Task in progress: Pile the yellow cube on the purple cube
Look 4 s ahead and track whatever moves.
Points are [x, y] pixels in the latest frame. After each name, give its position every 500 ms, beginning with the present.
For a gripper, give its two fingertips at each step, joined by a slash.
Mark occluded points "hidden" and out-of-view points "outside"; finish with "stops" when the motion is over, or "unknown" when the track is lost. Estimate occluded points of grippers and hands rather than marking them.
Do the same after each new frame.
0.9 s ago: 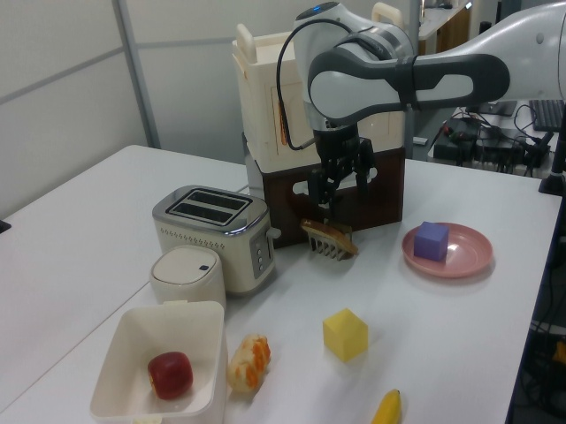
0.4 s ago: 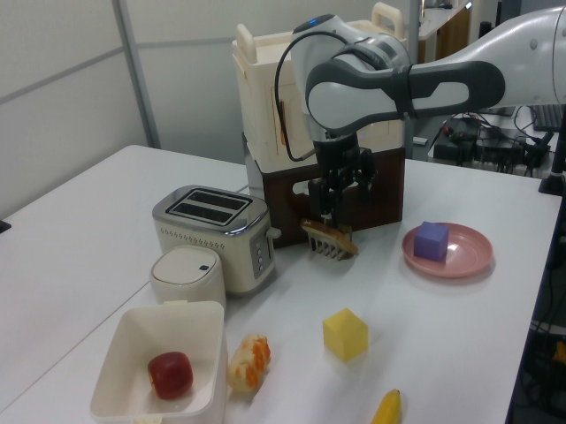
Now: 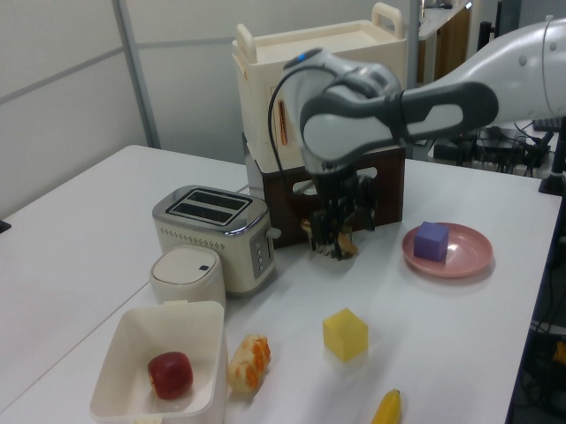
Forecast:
yellow cube: [345, 335] [345, 335] [346, 335] [353, 299] [408, 221] [434, 218] stops
gripper: [369, 229]/[339, 254] [364, 283]/[332, 310] [361, 320]/[330, 349] [361, 307]/[343, 324] [418, 219]/[403, 232] [448, 215]/[434, 227] [448, 211]/[425, 230] [432, 173]/[409, 190] [367, 181]/[339, 202]

